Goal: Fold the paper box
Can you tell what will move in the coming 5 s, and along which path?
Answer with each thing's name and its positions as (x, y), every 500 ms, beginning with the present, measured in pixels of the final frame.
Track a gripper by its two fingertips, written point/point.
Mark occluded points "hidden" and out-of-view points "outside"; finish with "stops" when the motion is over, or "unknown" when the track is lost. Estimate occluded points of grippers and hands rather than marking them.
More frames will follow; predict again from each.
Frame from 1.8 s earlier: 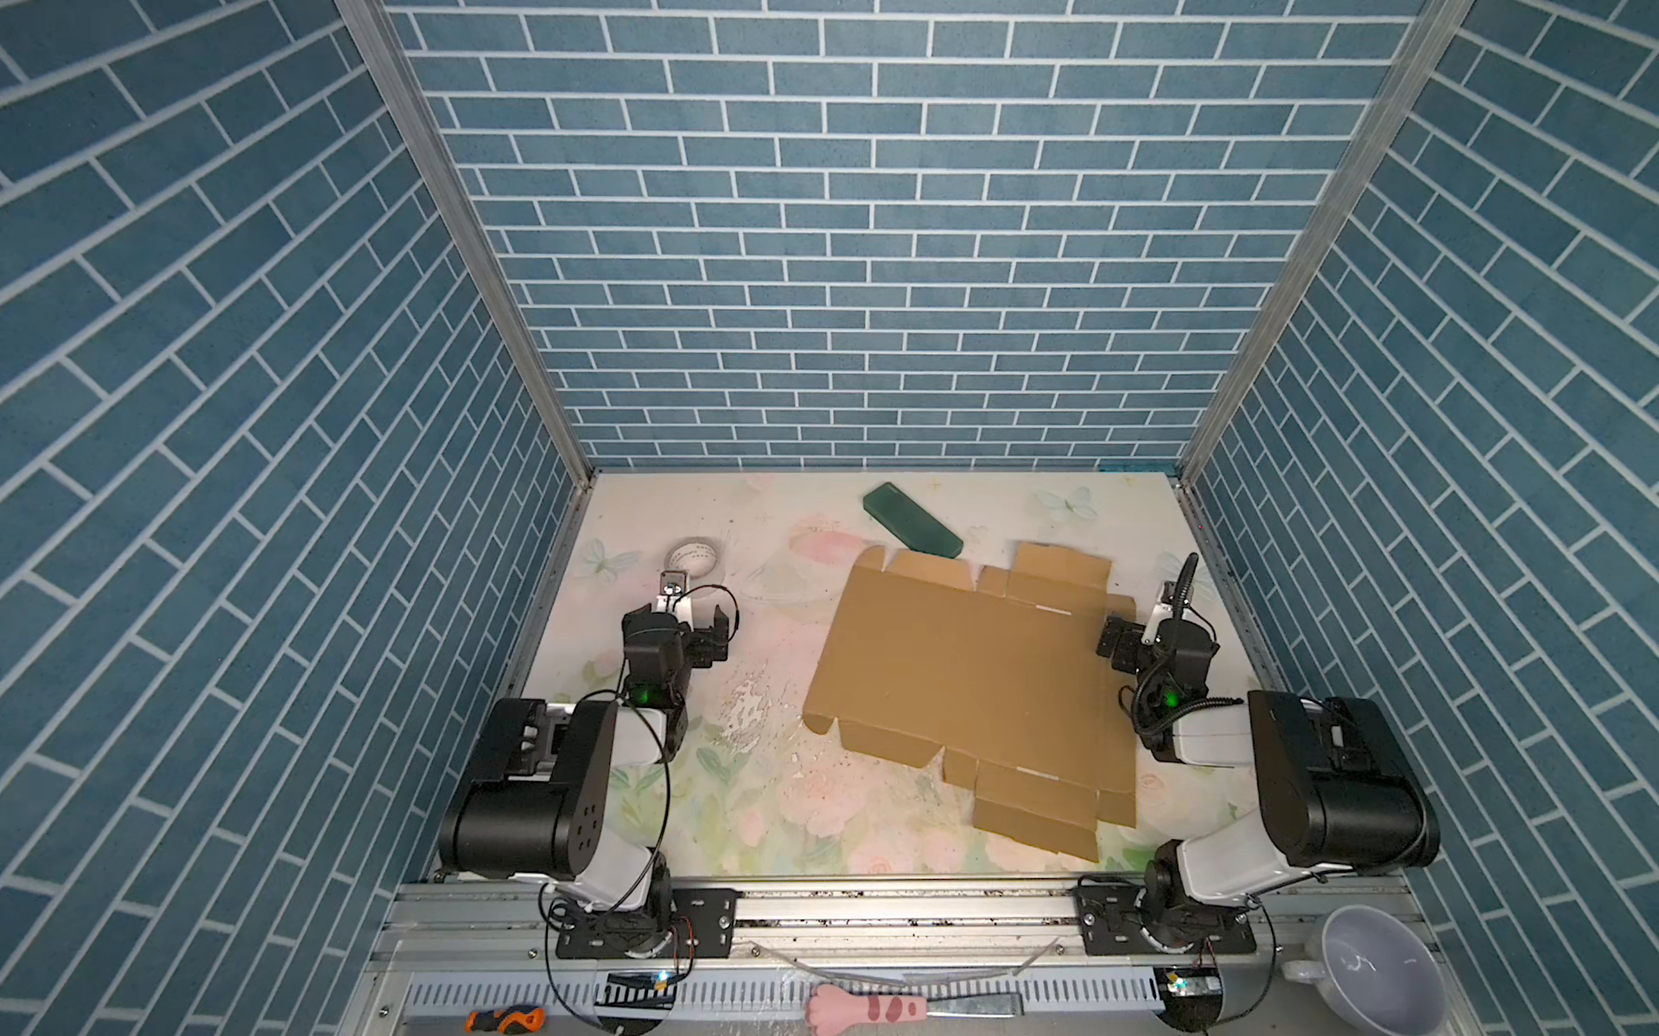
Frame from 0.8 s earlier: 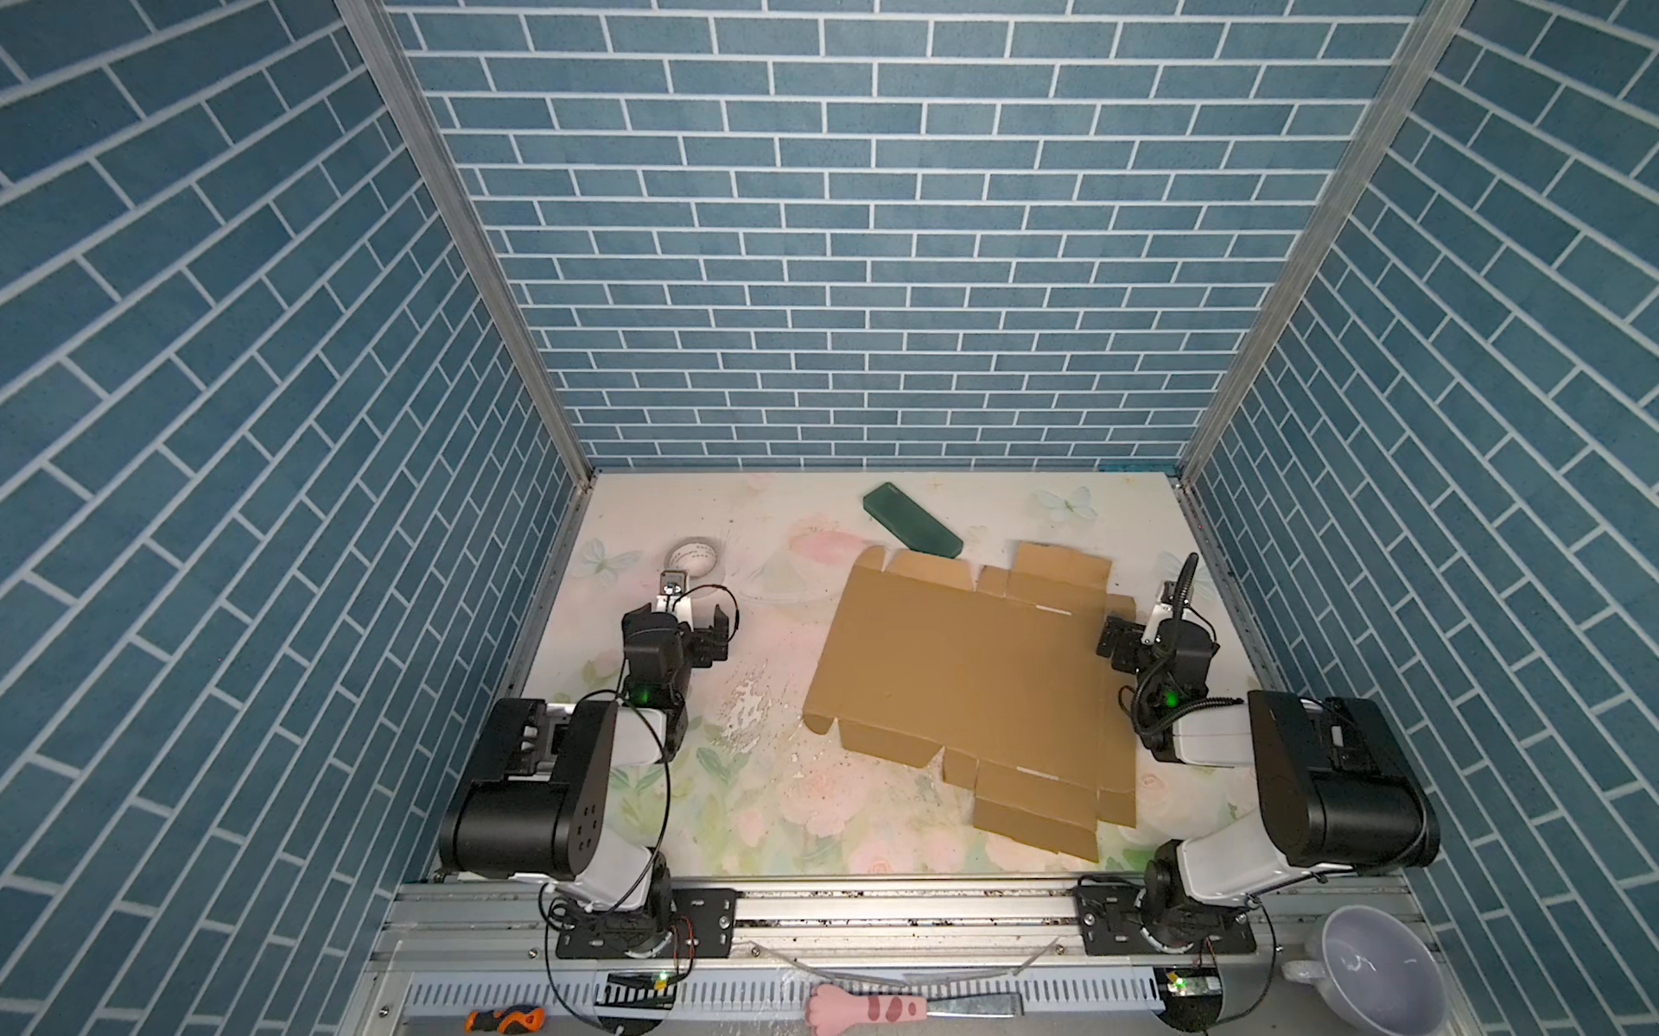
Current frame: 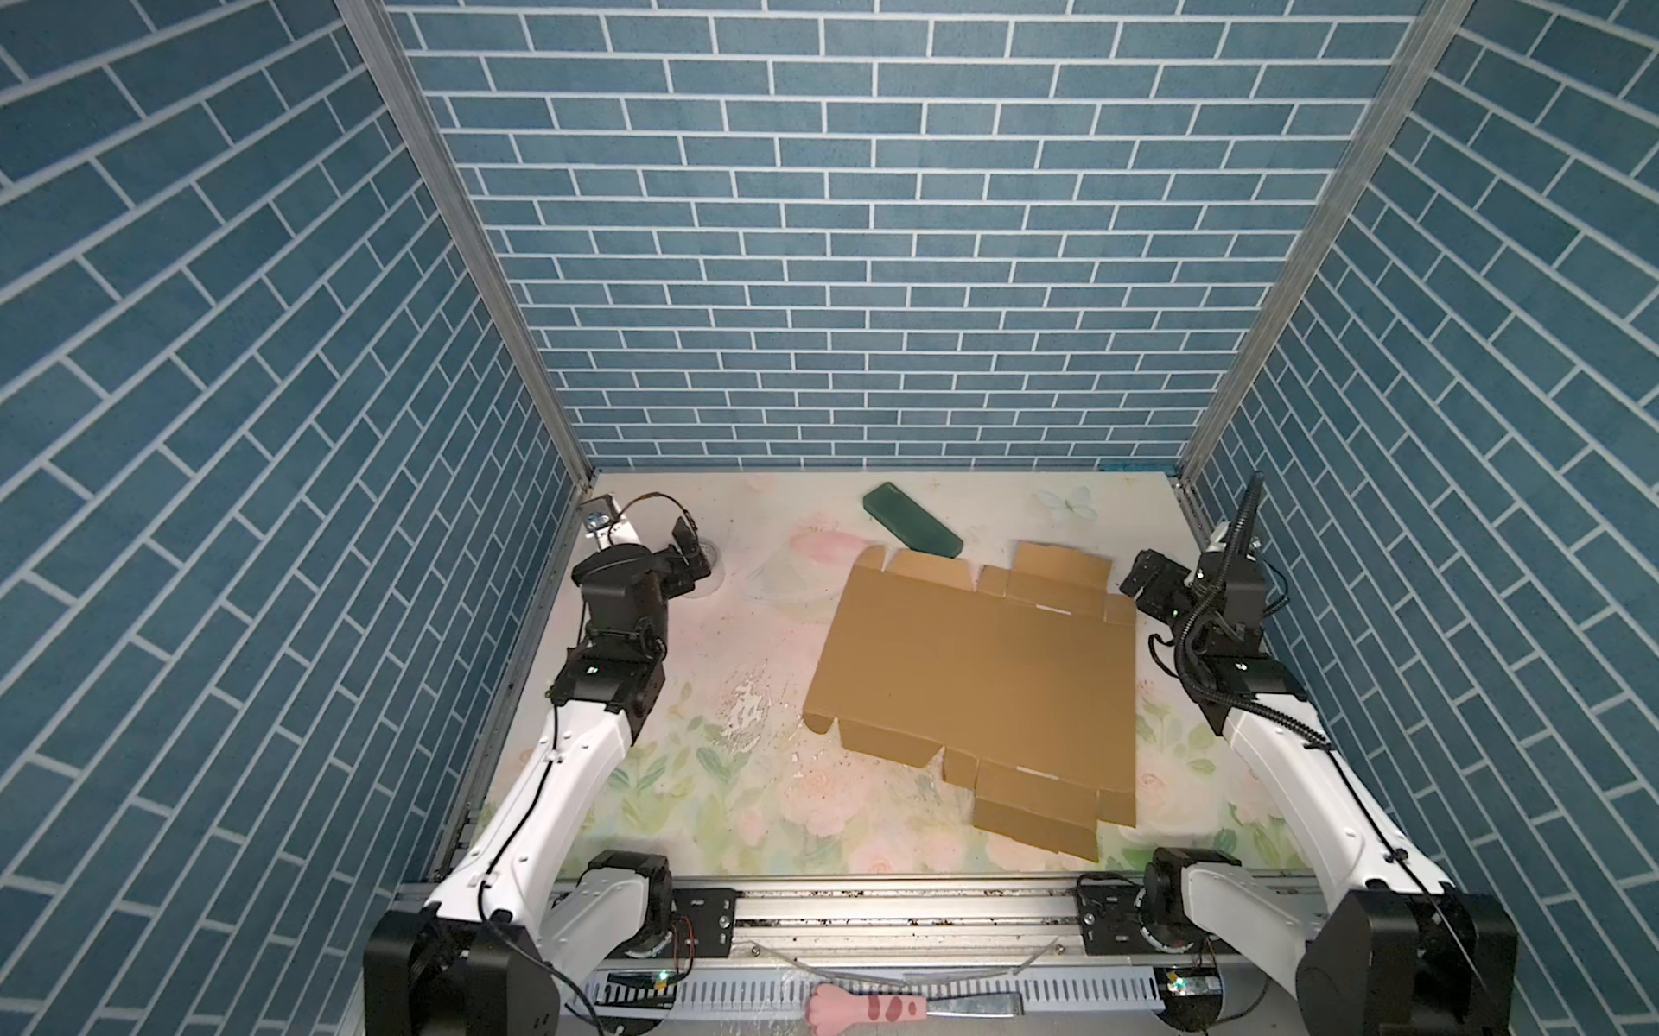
brown cardboard box blank: (982, 684) (982, 684) (982, 683) (968, 684) (944, 685) (936, 686) (934, 675) (936, 652) (935, 639) stops
robot's left gripper: (610, 548)/(679, 523) (771, 579)/(818, 572) (869, 614)/(910, 614) (845, 642)/(887, 643) (809, 678)/(853, 676) (802, 695)/(844, 689) (813, 742)/(858, 738) (812, 670)/(861, 672) (781, 599)/(825, 603) (812, 580)/(857, 590) (828, 586)/(861, 595)
robot's right gripper: (1144, 556)/(1204, 589) (1127, 653)/(1166, 694) (1110, 685)/(1153, 733) (1088, 676)/(1116, 713) (1052, 670)/(1076, 692) (1043, 664)/(1059, 670) (1043, 637)/(1045, 637) (1030, 570)/(1032, 569) (991, 529)/(992, 528) stops

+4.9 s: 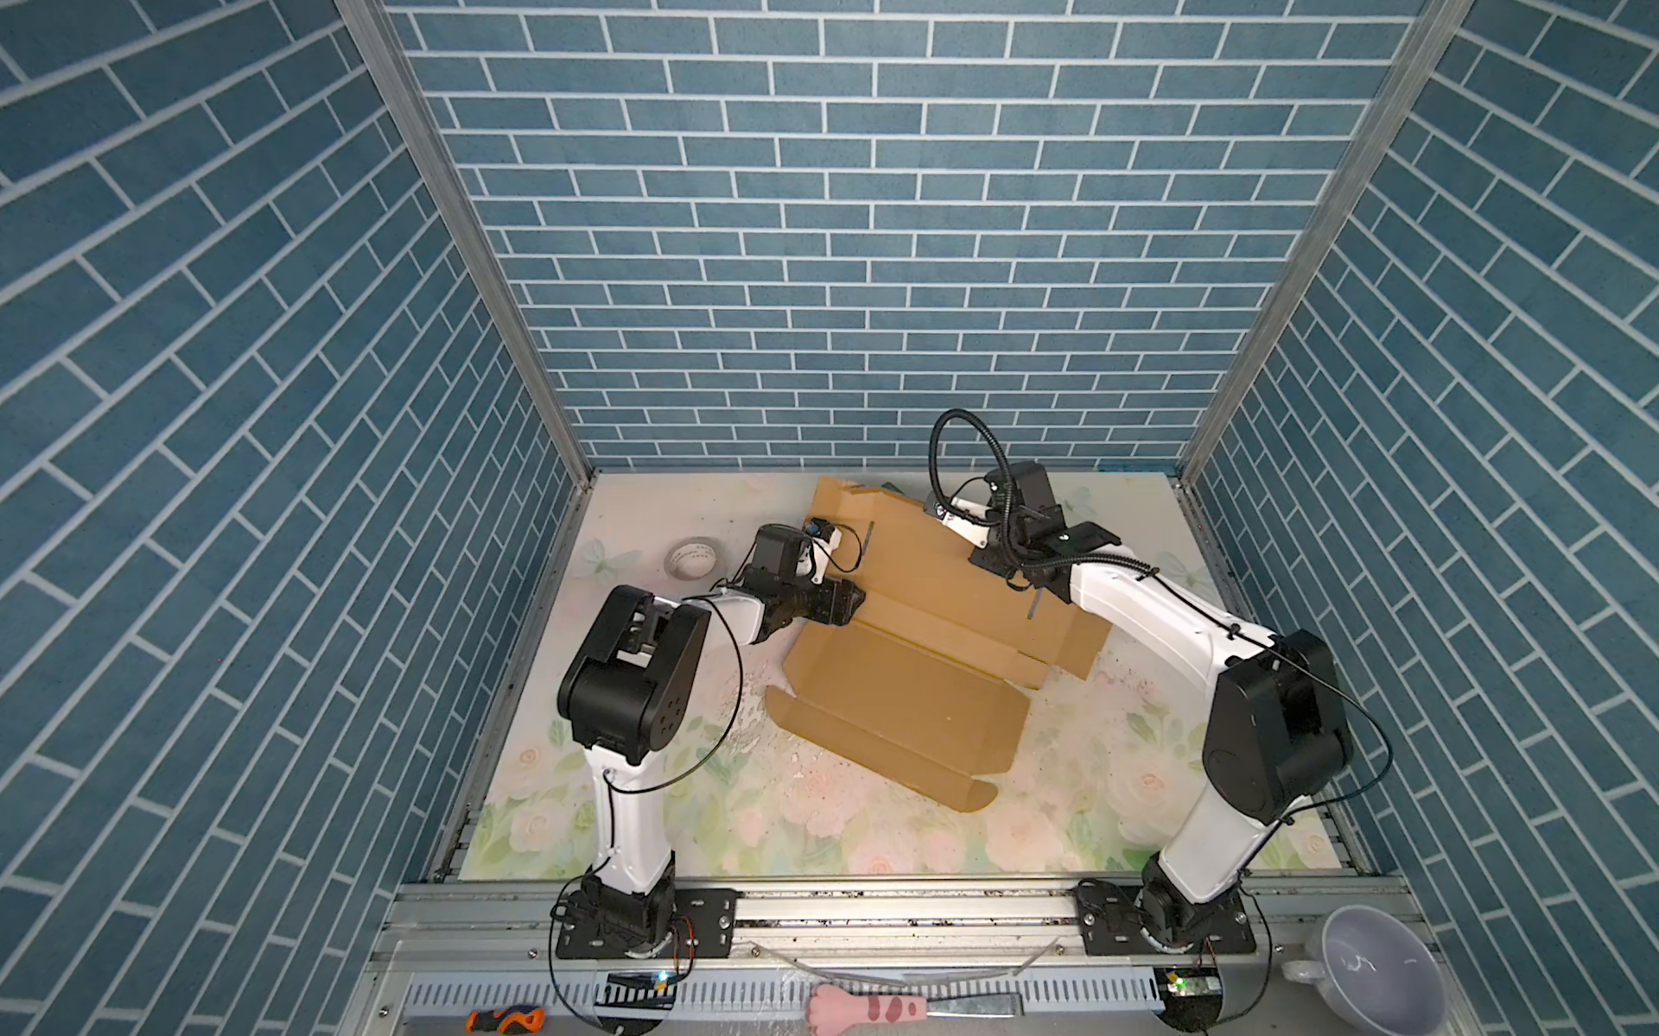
brown cardboard box blank: (933, 637) (932, 640) (928, 642) (928, 642) (928, 644) (924, 650) (918, 647) (905, 653) stops
robot's left gripper: (826, 584)/(863, 594) (836, 575)/(860, 580) (810, 588)/(846, 590) (826, 602)/(851, 603) (849, 603)/(862, 605) (843, 606)/(864, 609) (798, 570)/(829, 575) (799, 510)/(835, 519) (820, 524)/(839, 528) (789, 512)/(823, 522) (798, 518)/(830, 524)
robot's right gripper: (985, 525)/(985, 523) (982, 528)/(983, 527) (981, 529)/(981, 528) (980, 529)/(980, 528) (978, 530)/(978, 529) (967, 533)/(968, 532) (964, 530)/(965, 529) (946, 529)/(947, 528) (934, 530)/(934, 529) stops

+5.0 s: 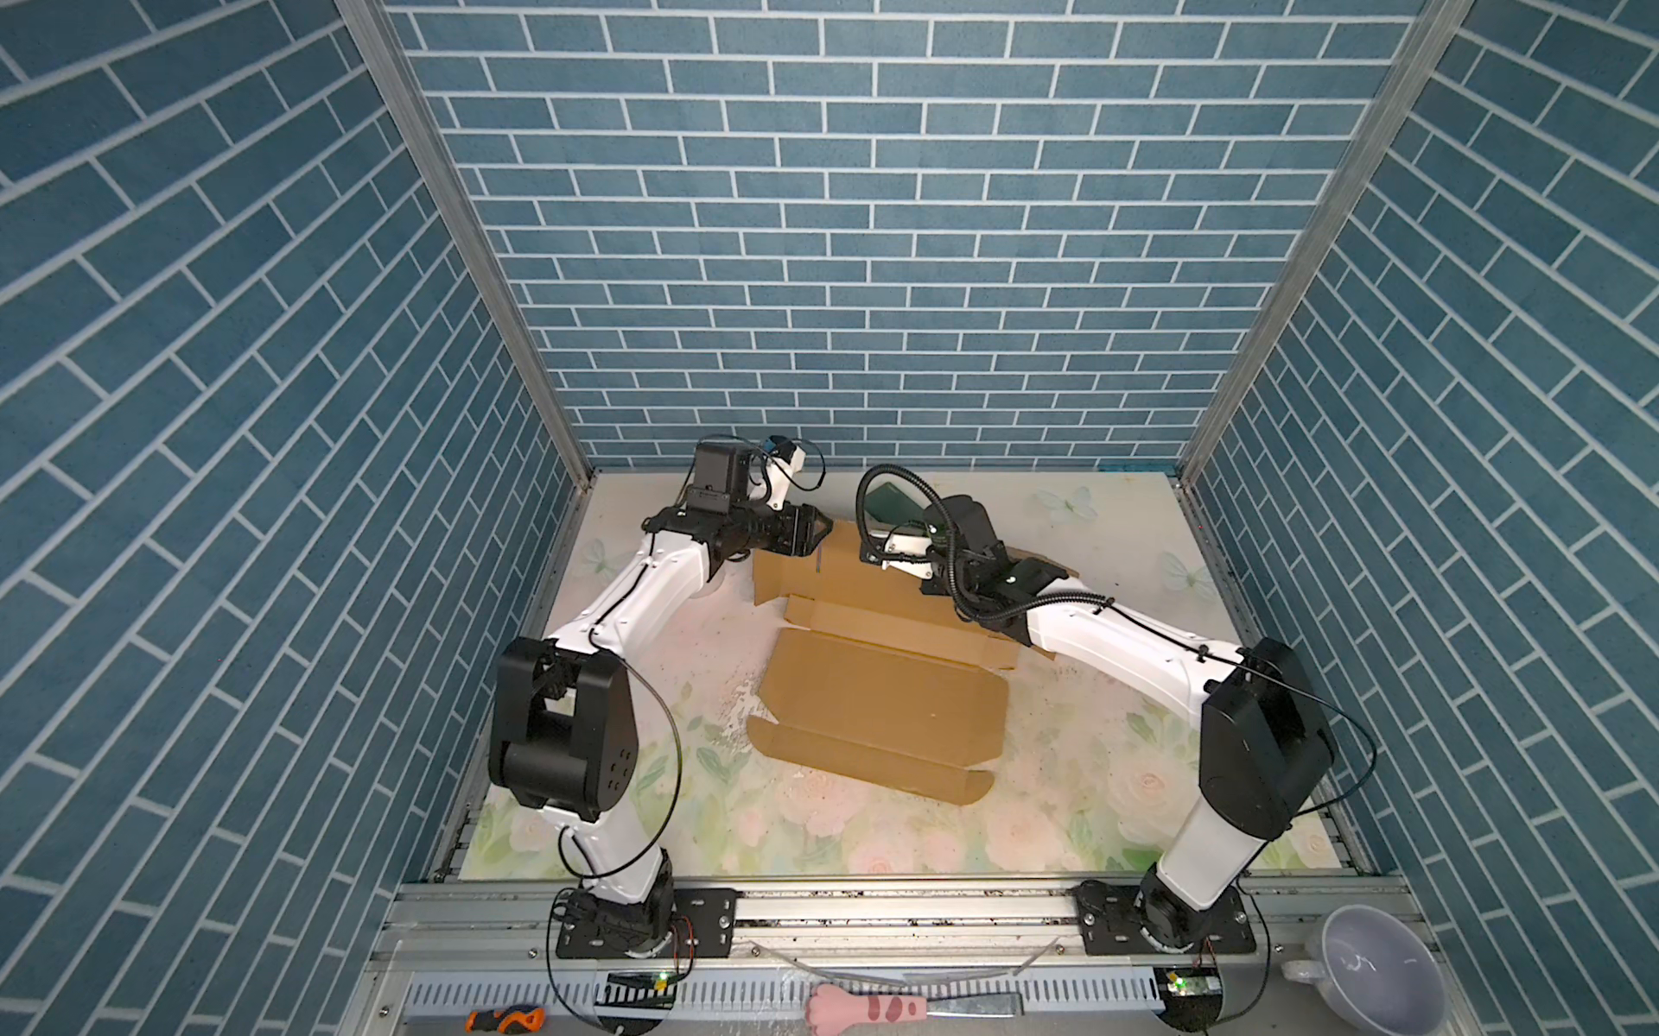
robot's left gripper: (797, 517)/(830, 524) (810, 523)/(837, 527) (758, 526)/(794, 530) (666, 548)/(696, 537) (722, 534)/(752, 532) (731, 566)/(761, 573) (741, 567)/(772, 579) (739, 571)/(773, 584) (737, 559)/(772, 570) (733, 553)/(765, 564) (758, 554)/(790, 568)
robot's right gripper: (929, 535)/(929, 534) (922, 540)/(922, 539) (919, 536)/(920, 535) (918, 534)/(918, 533) (915, 536)/(915, 535) (905, 545)/(905, 544) stops

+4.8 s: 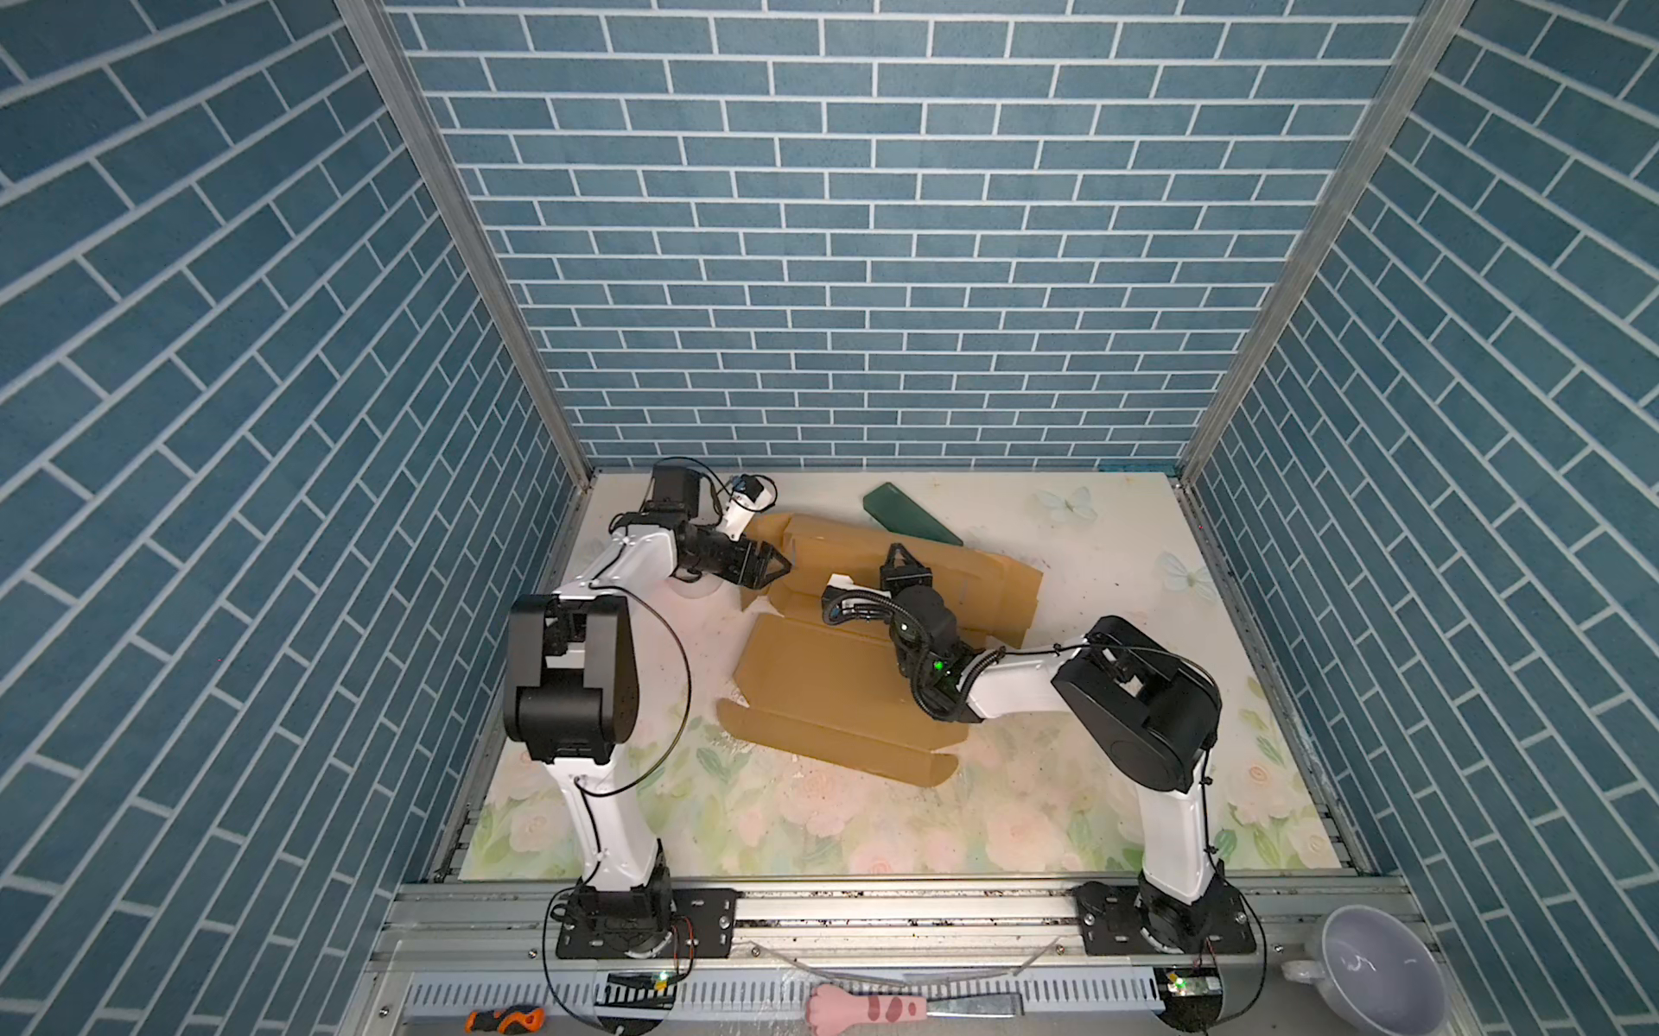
robot's left gripper: (755, 553)/(787, 566) (742, 544)/(777, 558) (693, 562)/(720, 560) (750, 654)/(770, 653) (747, 666)/(755, 665) (753, 664)/(762, 662) (756, 623)/(769, 621) (675, 576)/(699, 570) (706, 535)/(737, 537) (724, 546)/(753, 553) (742, 560)/(771, 571)

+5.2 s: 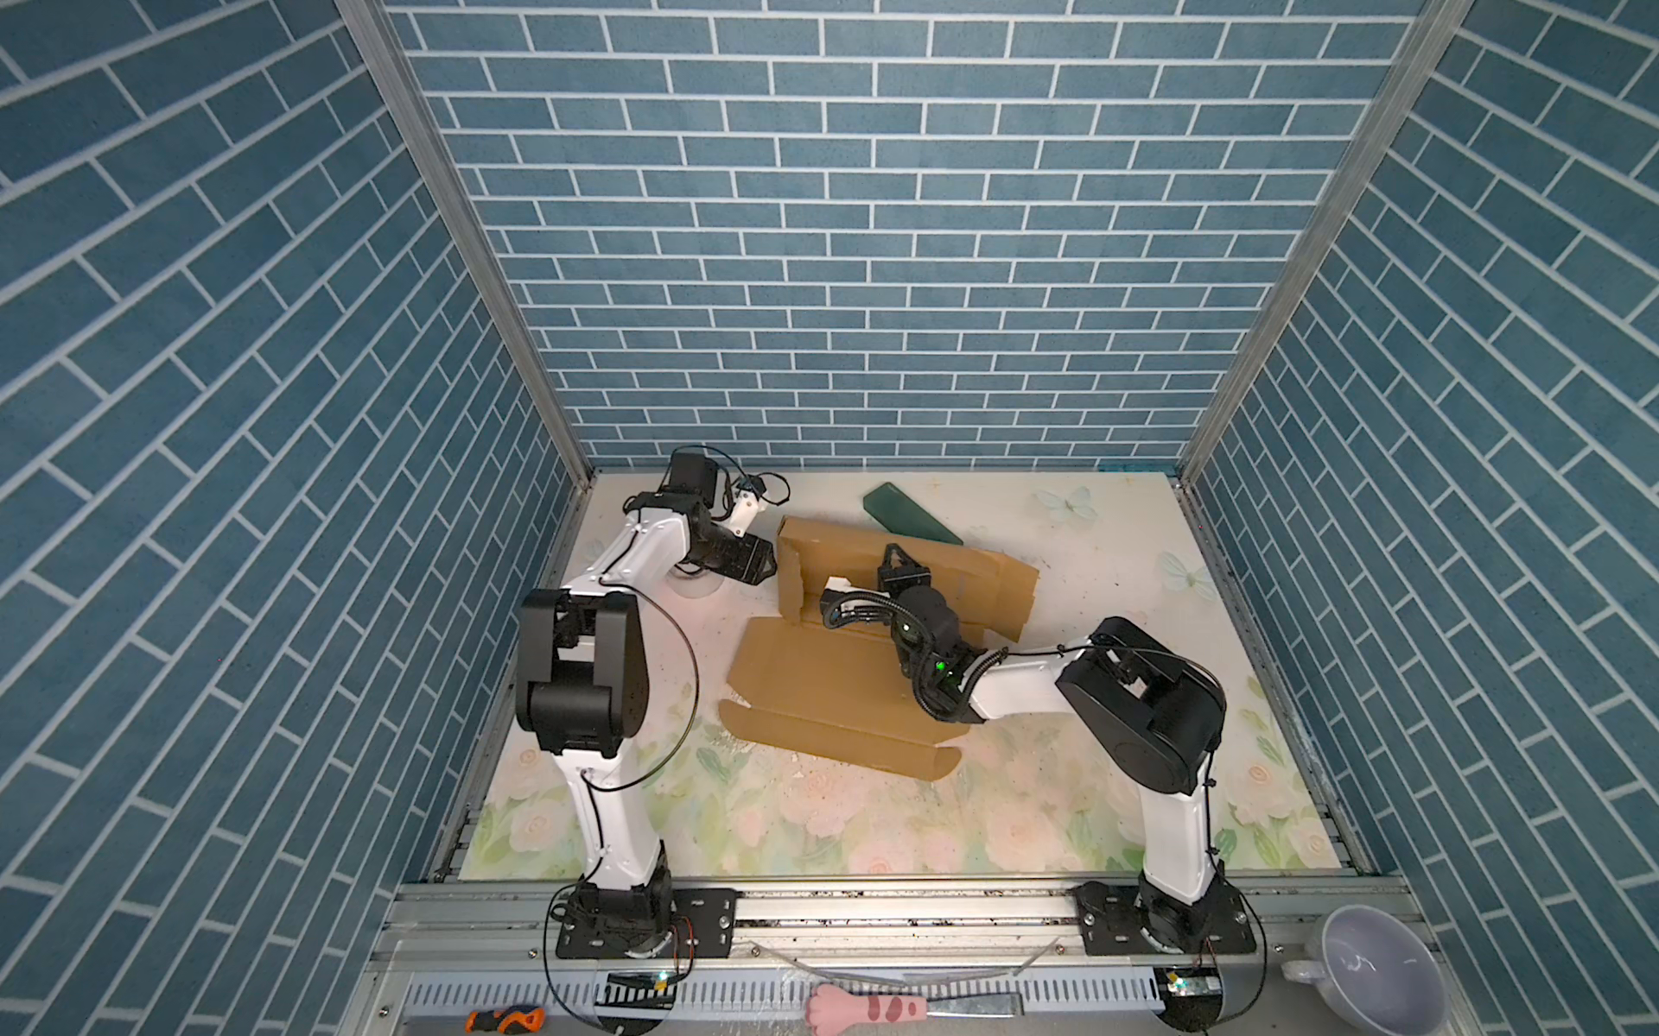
robot's left gripper: (742, 559)/(775, 569) (748, 567)/(779, 577) (763, 577)/(792, 587) (766, 561)/(789, 570) (763, 543)/(791, 554) (781, 532)/(806, 546) (778, 532)/(797, 542) (779, 537)/(784, 539) (786, 538)/(790, 540) (789, 548)/(794, 551) (798, 547)/(802, 550)
robot's right gripper: (890, 548)/(890, 547) (890, 548)/(890, 547) (890, 548)/(890, 547) (890, 548)/(890, 547) (890, 548)/(890, 547) (888, 546)/(888, 545) (885, 547)/(885, 546) (885, 548)/(885, 547) (891, 572)/(896, 553) (908, 566)/(930, 539) (885, 558)/(908, 552)

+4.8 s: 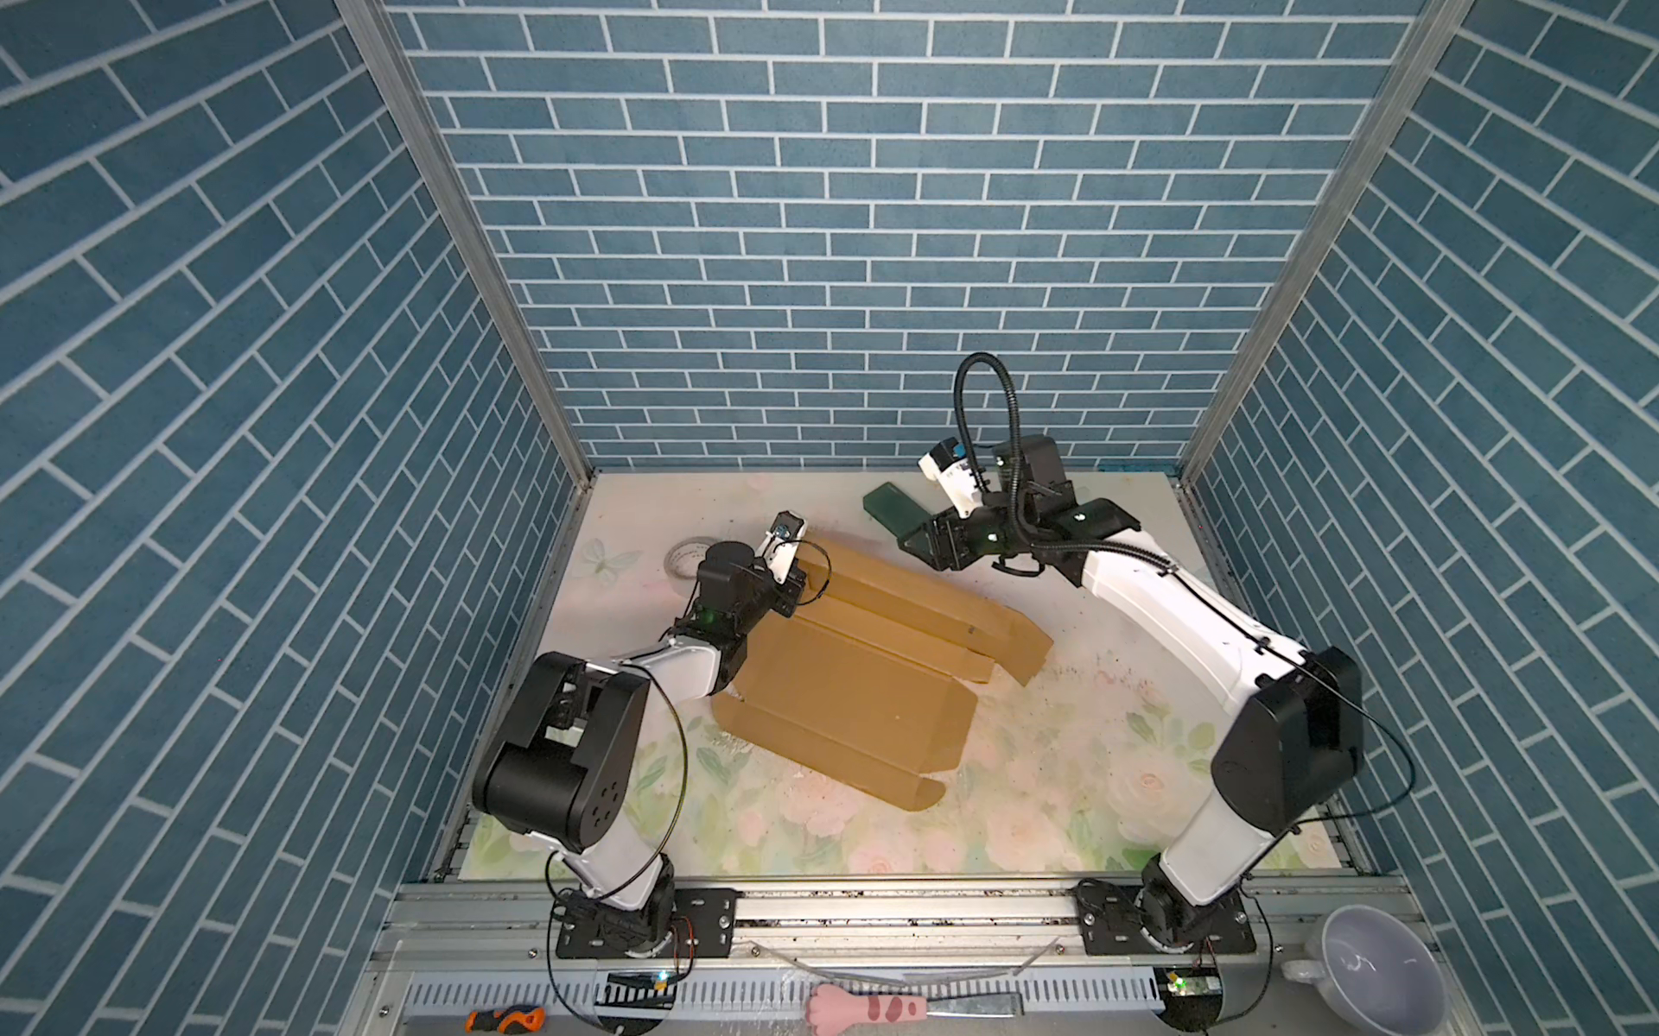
robot's left gripper: (796, 548)/(800, 550) (799, 549)/(803, 551) (793, 561)/(804, 568) (778, 576)/(797, 587) (763, 578)/(794, 587) (779, 588)/(805, 593) (790, 586)/(800, 587) (790, 586)/(800, 586) (795, 587)/(800, 587) (787, 598)/(790, 598) (784, 608)/(788, 608)
robot's right gripper: (900, 542)/(923, 529) (878, 562)/(900, 558) (878, 573)/(897, 569) (878, 573)/(896, 569) (878, 573)/(895, 570) (879, 574)/(894, 570) (880, 574)/(894, 570) (881, 572)/(895, 569) (880, 576)/(893, 572) (901, 560)/(926, 554) (974, 574)/(1007, 581)

